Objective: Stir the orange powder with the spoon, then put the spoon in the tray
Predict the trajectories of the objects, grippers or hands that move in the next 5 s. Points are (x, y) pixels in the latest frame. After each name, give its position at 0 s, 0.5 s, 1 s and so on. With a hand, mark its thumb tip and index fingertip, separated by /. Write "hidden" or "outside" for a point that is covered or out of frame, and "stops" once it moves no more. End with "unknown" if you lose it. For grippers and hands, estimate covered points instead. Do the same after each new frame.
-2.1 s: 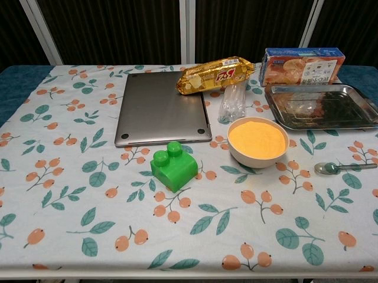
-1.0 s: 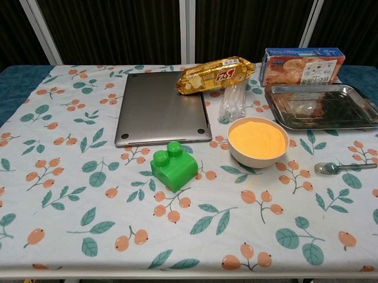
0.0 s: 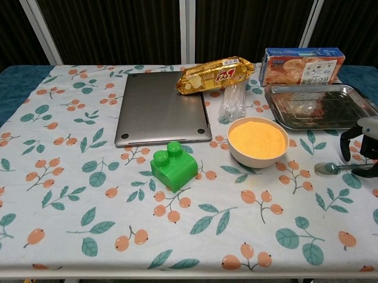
clear plastic spoon: (343, 167) (343, 167) (325, 149) (276, 123) (258, 131) (258, 131) (258, 131) (258, 129) (266, 111) (262, 107) (257, 120)
five-fingered robot hand: (353, 171)/(347, 160) (349, 170)/(346, 163) (332, 150)/(328, 144) (285, 123)/(282, 117) (272, 128)/(259, 115) (272, 128)/(259, 116) (270, 129)/(263, 124) (270, 124)/(265, 121) (273, 99)/(267, 97) (269, 93)/(262, 91) (263, 105)/(255, 103)

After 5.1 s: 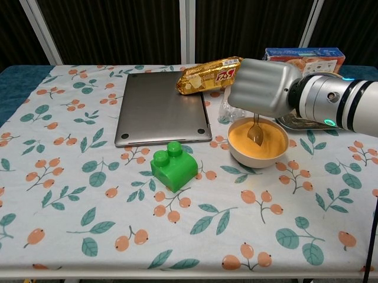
clear plastic spoon: (256, 123) (263, 110) (257, 119) (253, 125) (254, 123) (256, 118) (247, 119) (255, 116) (257, 108) (264, 98) (295, 94)
five-fingered robot hand: (262, 107)/(253, 105) (268, 95)/(260, 93) (262, 105)/(253, 103) (257, 111)/(249, 108) (259, 108)/(251, 105) (262, 107)/(253, 104) (253, 108)/(244, 107) (260, 106)/(252, 103) (262, 97)/(254, 95) (273, 89)/(265, 86) (308, 89)/(301, 86)

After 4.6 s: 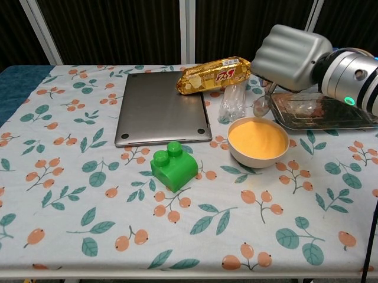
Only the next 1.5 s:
clear plastic spoon: (268, 95) (302, 94) (316, 108) (316, 118)
five-fingered robot hand: (278, 86)/(269, 83) (315, 90)/(309, 87) (329, 107)/(323, 100) (347, 102)/(340, 90)

